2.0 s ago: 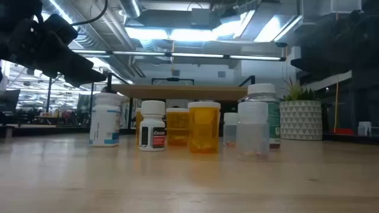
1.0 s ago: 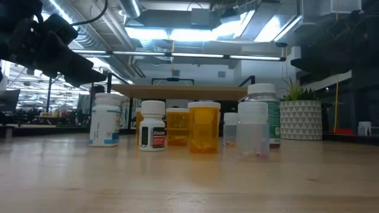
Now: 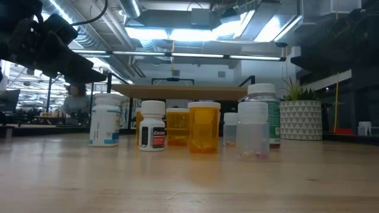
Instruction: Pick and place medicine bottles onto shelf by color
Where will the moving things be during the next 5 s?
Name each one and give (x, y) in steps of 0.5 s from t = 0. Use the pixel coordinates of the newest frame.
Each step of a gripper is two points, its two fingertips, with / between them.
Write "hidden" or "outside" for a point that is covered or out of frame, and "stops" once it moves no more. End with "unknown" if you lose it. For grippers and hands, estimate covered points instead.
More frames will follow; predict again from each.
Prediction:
green-labeled bottle: (262, 116) (262, 116) (262, 116) (262, 116) (262, 116) (262, 116) (262, 116) (262, 116) (252, 102) (243, 89) (232, 65)
small clear pill bottle: (233, 130) (233, 130) (233, 130) (233, 130) (233, 130) (233, 130) (233, 130) (233, 130) (230, 130) (227, 129) (224, 129)
robot's right gripper: (300, 52)/(290, 62) outside/(300, 10) (283, 31)/(273, 47) (262, 74)/(251, 80) (253, 45)/(240, 54) (261, 57)/(250, 68) (266, 65)/(252, 77) (266, 94)/(254, 100) (260, 95)/(251, 101) (256, 95)/(251, 99) (232, 46)/(233, 51)

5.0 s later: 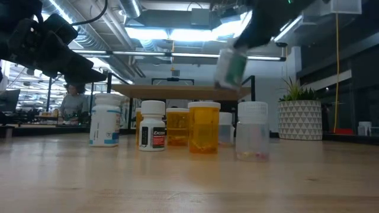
green-labeled bottle: (232, 65) (224, 52) (226, 66) (228, 75) stops
robot's left gripper: (106, 77)/(93, 66) (106, 77)/(93, 66) (106, 77)/(93, 66) (106, 77)/(93, 66) (106, 77)/(93, 66) (106, 77)/(93, 66) (106, 77)/(93, 66) (106, 77)/(93, 66) (106, 77)/(93, 66) (106, 76)/(94, 65) (112, 53)/(108, 39)
robot's right gripper: (232, 46)/(233, 51) (224, 40)/(228, 43) (221, 61)/(226, 63) (222, 61)/(228, 64) (219, 38)/(221, 46) (227, 64)/(231, 67) (226, 66)/(230, 69) (217, 45)/(218, 56) (223, 53)/(220, 60) (227, 41)/(222, 49) (224, 38)/(220, 47)

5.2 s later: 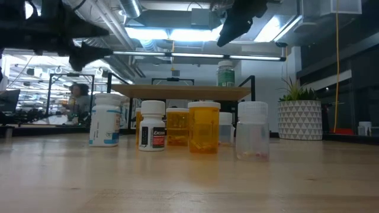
white bottle with blue label: (105, 120) (105, 120) (105, 120) (105, 120) (110, 118) (142, 31) (142, 69) (142, 78) stops
robot's left gripper: (113, 49)/(109, 32) (117, 53)/(105, 40) (113, 89)/(97, 81) (120, 106)/(107, 104) (122, 99)/(117, 98) (142, 23)/(143, 23) (141, 66)/(144, 65) (141, 70)/(147, 68) (152, 43)/(158, 40) (135, 27)/(123, 10) (100, 29)/(81, 14)
robot's right gripper: (222, 37)/(219, 47) (218, 33)/(216, 44) (215, 31)/(216, 44) (214, 31)/(216, 44) (214, 31)/(216, 44) (214, 31)/(216, 44) (213, 30)/(215, 43) (213, 30)/(215, 43) (213, 30)/(215, 43) (218, 39)/(221, 53) (204, 64)/(206, 81)

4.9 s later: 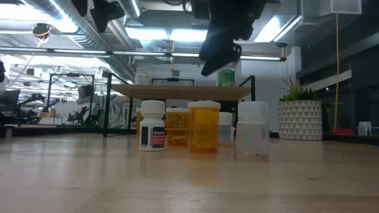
orange pill bottle: (204, 127) (204, 127) (204, 127) (198, 103) (195, 74) (202, 42) (198, 64) (202, 77) (202, 79) stops
robot's left gripper: (102, 32)/(85, 17) (94, 32)/(78, 22) (92, 31)/(78, 21) (93, 30)/(79, 20) (95, 30)/(81, 19) (95, 30)/(81, 19) (96, 29)/(83, 19) (98, 29)/(85, 18) (98, 29)/(85, 18) (100, 28)/(87, 17) (136, 50)/(126, 43)
robot's right gripper: (202, 61)/(205, 77) (204, 73)/(201, 87) (201, 110)/(200, 115) (199, 110)/(201, 115) (193, 49)/(191, 54) (201, 38)/(205, 37) (196, 60)/(200, 64) (199, 68)/(203, 71) (198, 72)/(202, 75) (193, 54)/(199, 58) (231, 15)/(231, 31)

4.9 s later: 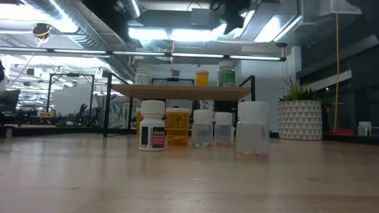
orange pill bottle: (147, 127) (147, 127) (147, 127) (149, 127) (152, 127) (148, 101) (142, 63) (132, 66) (133, 73) stops
robot's left gripper: (130, 41)/(120, 33) (146, 78)/(137, 73) (155, 107)/(146, 107) (158, 114)/(149, 116) (158, 122)/(148, 126) (153, 98)/(146, 99) (150, 51)/(148, 51) (133, 67)/(133, 65) (136, 76)/(135, 74) (134, 77)/(134, 75) (146, 69)/(147, 69)
robot's right gripper: (225, 19)/(225, 34) (262, 11)/(258, 29) (279, 30)/(276, 47) (278, 35)/(275, 53) (277, 34)/(274, 52) (275, 33)/(272, 52) stops

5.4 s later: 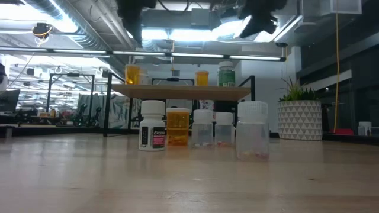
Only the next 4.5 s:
orange pill bottle: (178, 127) (178, 127) (178, 127) (175, 112) (172, 98) (169, 83) (177, 79) (185, 75) (188, 73) (186, 76)
robot's left gripper: (140, 43)/(141, 39) (106, 30)/(102, 23) (94, 17)/(90, 8) (91, 13)/(87, 4) stops
robot's right gripper: (239, 19)/(240, 37) (182, 54)/(185, 65) (168, 101)/(173, 103) (174, 117)/(179, 117) (173, 115)/(178, 115) (166, 71)/(171, 73) (174, 35)/(179, 38) (185, 61)/(189, 64) (185, 66)/(189, 68) (181, 70)/(185, 72)

